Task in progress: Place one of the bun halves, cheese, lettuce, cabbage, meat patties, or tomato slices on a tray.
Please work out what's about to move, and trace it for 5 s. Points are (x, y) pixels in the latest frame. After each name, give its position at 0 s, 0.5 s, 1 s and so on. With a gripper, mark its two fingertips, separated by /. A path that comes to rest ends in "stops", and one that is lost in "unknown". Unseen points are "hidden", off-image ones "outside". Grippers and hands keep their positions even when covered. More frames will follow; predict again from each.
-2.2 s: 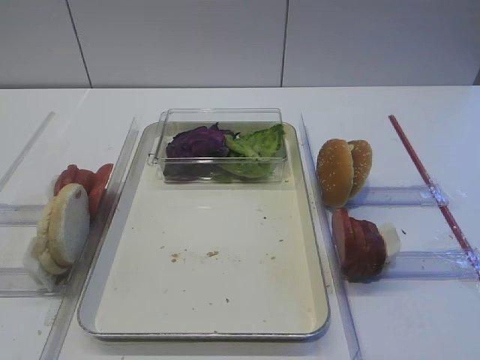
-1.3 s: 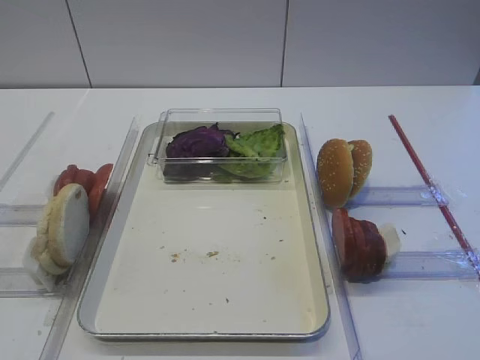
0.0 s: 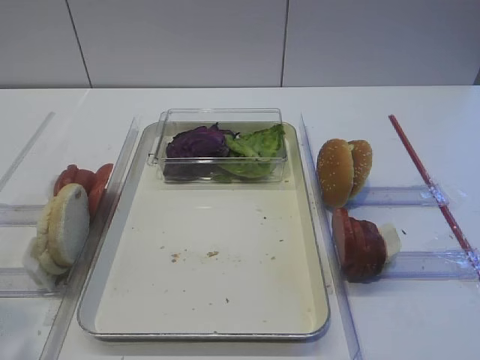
plain white bun half: (68, 225) (68, 225) (68, 225) (68, 225) (68, 225) (68, 225) (68, 226) (68, 226) (66, 226) (59, 218) (58, 207)
robot's left gripper: outside outside outside/(24, 165) (43, 155)/(76, 155) (55, 174)/(87, 176) (66, 186)/(97, 188) (67, 195)/(96, 197) (70, 197)/(83, 198) (69, 198)/(78, 199) (58, 187)/(68, 188) (56, 175)/(66, 175)

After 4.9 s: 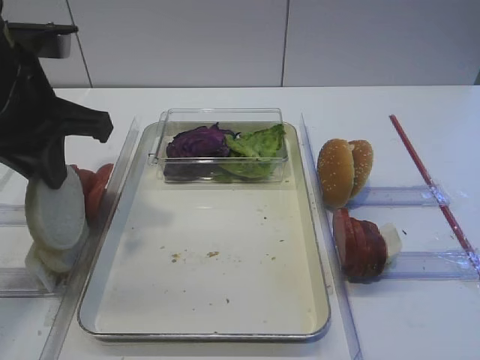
plain white bun half: (55, 208) (75, 206) (121, 214) (190, 223) (210, 234) (216, 240) (217, 246) (219, 251) (221, 255) stops
robot's left gripper: (54, 175)/(64, 176) (65, 159)/(74, 159) (113, 210)/(122, 207) (191, 196)/(197, 192) (203, 217)/(209, 214) (210, 230)/(215, 226) (208, 227)/(214, 224) (200, 234)/(208, 229) (190, 237)/(216, 223) (191, 242)/(217, 229) (169, 227)/(198, 217)

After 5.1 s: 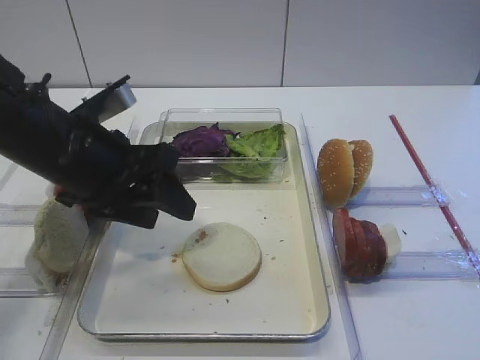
robot's left gripper: (159, 220)/(189, 212) (88, 206)/(123, 207) outside/(16, 213) outside outside outside outside outside outside outside outside

